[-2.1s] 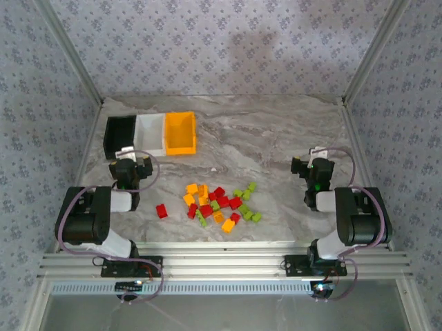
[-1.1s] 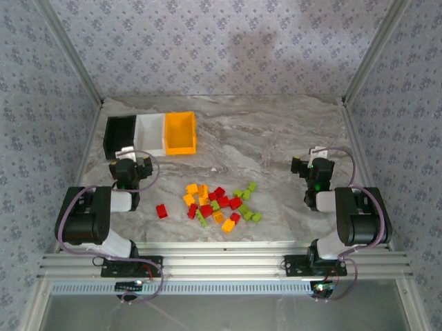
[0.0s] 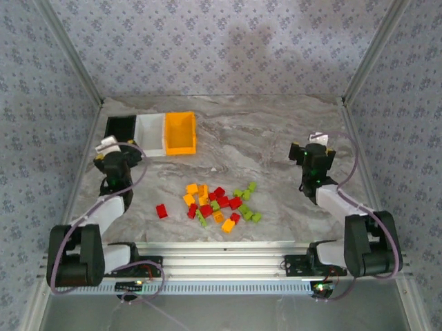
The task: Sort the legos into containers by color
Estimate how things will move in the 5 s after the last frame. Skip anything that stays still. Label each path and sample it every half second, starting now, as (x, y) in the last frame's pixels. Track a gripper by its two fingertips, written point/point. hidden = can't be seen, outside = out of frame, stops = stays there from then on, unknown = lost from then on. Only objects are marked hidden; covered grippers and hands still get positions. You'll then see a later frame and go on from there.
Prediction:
joined black, white and orange bins: (150, 135) (150, 135) (150, 135) (170, 140) (191, 146) (211, 151) (211, 157) stops
robot's left gripper: (105, 154)/(128, 143) (112, 162)/(124, 142) (142, 135)/(159, 129) (159, 134)/(171, 132) (173, 138)/(178, 138) (223, 152)/(228, 152) (219, 157)/(232, 156) (204, 145)/(229, 143) (186, 188)/(209, 184) (184, 191)/(207, 187) (183, 191)/(205, 187)
robot's right gripper: (299, 144)/(324, 149) (302, 149)/(322, 164) (279, 153)/(301, 161) (279, 156)/(302, 163) (284, 155)/(307, 164) (288, 163)/(311, 173) (289, 165)/(312, 175) (262, 192)/(283, 196) (253, 215)/(271, 214) (258, 213)/(271, 214) (262, 215)/(274, 216)

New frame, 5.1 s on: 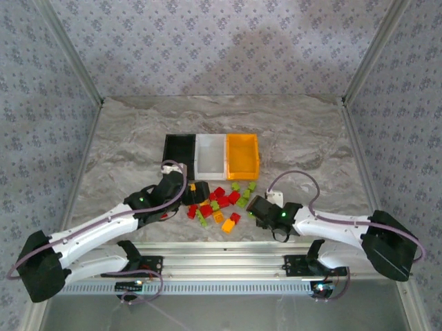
red lego brick: (162, 211) (162, 211) hidden hidden (162, 211) (162, 211) hidden hidden hidden hidden (184, 159)
robot's left gripper: (182, 191)/(205, 187) (177, 191)/(200, 187) (165, 196)/(187, 191) (158, 201)/(181, 195) (154, 200)/(177, 192) (150, 199)/(174, 191) (155, 214)/(170, 208) (163, 209)/(169, 206) (165, 195)/(171, 192) (174, 156)/(181, 153) (174, 152)/(184, 148)
robot's right gripper: (262, 217)/(273, 218) (261, 204)/(267, 204) (246, 155)/(251, 155) (237, 144)/(252, 146) (234, 154)/(254, 154) (248, 184)/(272, 184) (248, 188)/(271, 187) (249, 187)/(272, 187) (249, 186)/(273, 187) (251, 186)/(275, 187) (254, 186)/(277, 188)

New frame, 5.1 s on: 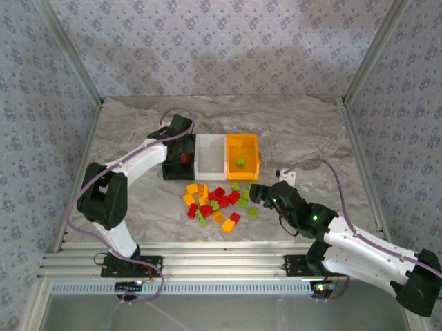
small green lego brick: (253, 212) (253, 212) hidden hidden hidden hidden hidden (234, 155) stops
robot's left gripper: (173, 151)/(187, 146) (180, 154)/(203, 147) (168, 196)/(190, 190) (164, 196)/(187, 189) (160, 197)/(183, 190) (159, 201)/(182, 193) (163, 204)/(186, 198) (164, 200)/(187, 194) (162, 205)/(184, 199) stops
robot's right gripper: (255, 186)/(278, 189) (249, 196)/(270, 197) (243, 205)/(261, 206) (250, 210)/(261, 211) (249, 186)/(256, 187) (240, 150)/(248, 151) (232, 146)/(250, 148) (227, 196)/(247, 193) (222, 227)/(241, 220) (219, 232)/(237, 225) (223, 228)/(234, 224)

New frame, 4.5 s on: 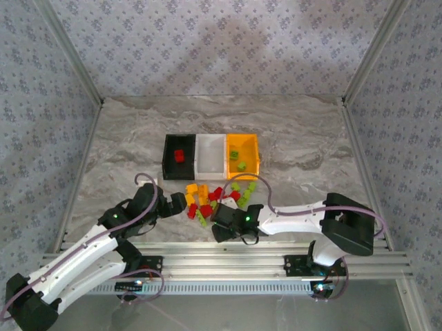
orange lego brick: (189, 200) (189, 200) (189, 200) (189, 200) (189, 200) hidden hidden hidden hidden (212, 165) (212, 165)
robot's left gripper: (160, 206)/(182, 199) (160, 206)/(182, 199) (160, 206)/(181, 199) (160, 206)/(182, 199) (168, 207)/(186, 203) (183, 196)/(198, 193) (181, 200)/(193, 198) (182, 194)/(189, 192) (206, 155)/(213, 154) (207, 146)/(226, 145) (197, 176)/(220, 177)
robot's right gripper: (219, 232)/(237, 225) (223, 228)/(234, 224) (215, 206)/(226, 202) (207, 157)/(218, 155) (206, 154)/(226, 152) (219, 173)/(238, 171) (224, 172)/(244, 170) (228, 173)/(248, 172) (244, 187)/(264, 188) (247, 194)/(267, 196) (240, 199)/(259, 201)

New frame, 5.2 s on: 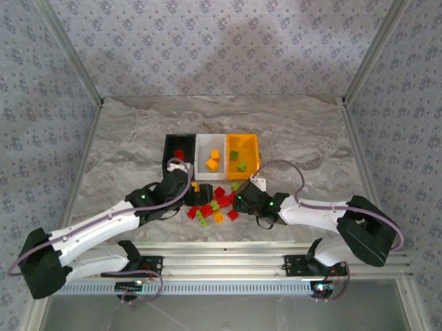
red lego brick: (193, 212) (193, 212) (193, 212) (193, 212) (193, 212) (193, 212) hidden (180, 216) (178, 217) hidden hidden
long green lego brick: (202, 219) (202, 219) (202, 219) (202, 219) (202, 219) (202, 219) (202, 219) (193, 219) (199, 227) (200, 232) (200, 232)
robot's left gripper: (186, 190)/(209, 189) (178, 193)/(201, 191) (175, 194)/(198, 191) (169, 195)/(193, 193) (166, 201)/(190, 198) (170, 205)/(192, 202) (183, 209)/(197, 209) (171, 210)/(184, 208) (173, 212)/(183, 211) (176, 191)/(182, 190) (173, 150)/(180, 148)
robot's right gripper: (239, 201)/(257, 203) (249, 202)/(263, 205) (251, 201)/(266, 204) (249, 196)/(257, 197) (237, 153)/(246, 154) (229, 146)/(247, 148) (233, 169)/(252, 170) (234, 166)/(253, 167) (235, 165)/(254, 167) (239, 168)/(258, 170) (244, 174)/(263, 176)

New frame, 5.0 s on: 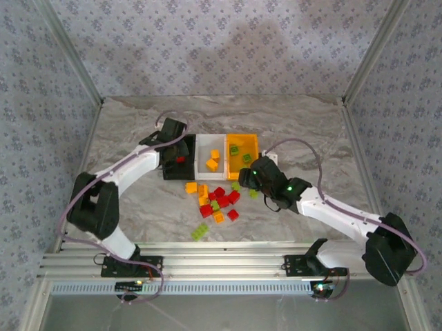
small green lego brick: (253, 193) hidden hidden hidden hidden (240, 157) (234, 157) stops
robot's left gripper: (173, 150)/(180, 148) (173, 143)/(195, 136) (180, 190)/(203, 188) (169, 205)/(191, 201) (167, 206)/(190, 202) (169, 210)/(192, 209) (183, 227)/(204, 233) (197, 229)/(210, 236) (202, 231)/(208, 234) (208, 187)/(215, 189) (238, 149)/(245, 150)
robot's right gripper: (244, 174)/(263, 176) (247, 185)/(267, 188) (248, 191)/(264, 193) (249, 192)/(255, 192) (241, 170)/(246, 170) (235, 146)/(246, 147) (236, 147)/(254, 149) (242, 151)/(261, 154) (245, 152)/(264, 155) (255, 159)/(274, 164) (262, 172)/(280, 177)

